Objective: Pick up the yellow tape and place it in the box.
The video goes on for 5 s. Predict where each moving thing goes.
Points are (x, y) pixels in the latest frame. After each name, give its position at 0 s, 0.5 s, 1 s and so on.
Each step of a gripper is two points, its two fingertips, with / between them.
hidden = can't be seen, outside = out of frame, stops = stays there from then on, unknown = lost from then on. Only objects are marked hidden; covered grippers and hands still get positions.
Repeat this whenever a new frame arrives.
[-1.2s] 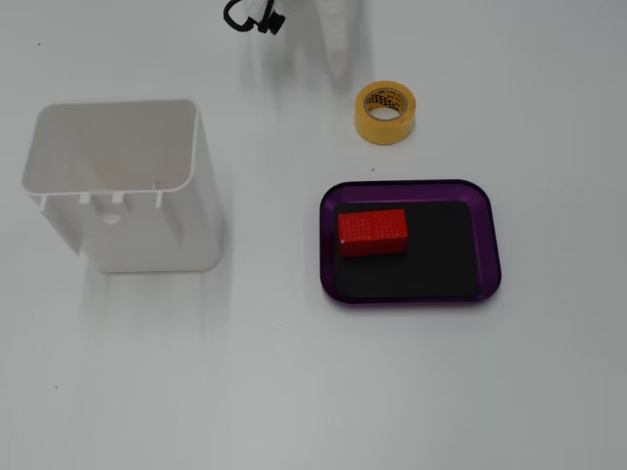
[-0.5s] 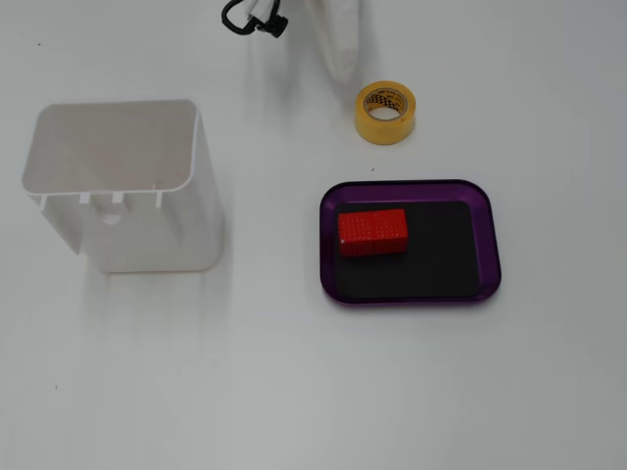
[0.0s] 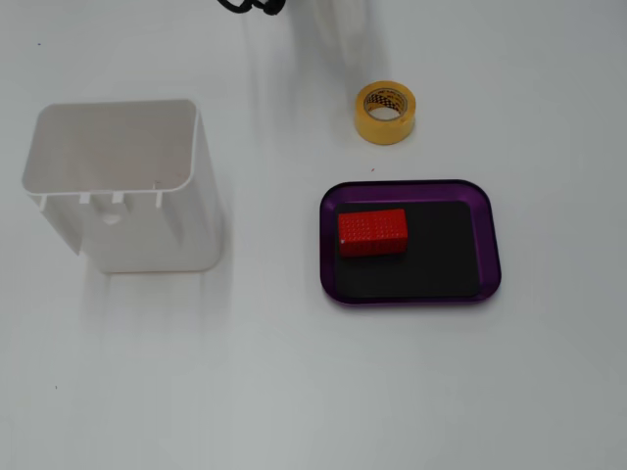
yellow tape roll: (385, 113) (385, 113) (385, 113) (384, 112) (384, 104) (407, 101) (440, 173) (454, 215) (446, 221) (445, 232) (445, 232)
white robot gripper: (355, 65)/(349, 59) (371, 75)/(358, 62) (388, 86)/(366, 66) (396, 97)/(371, 74) (378, 105)/(363, 91) (396, 101)/(384, 90) (428, 169)/(416, 156) (442, 209)/(430, 195) (441, 200)/(422, 178) (451, 186)/(422, 154) outside

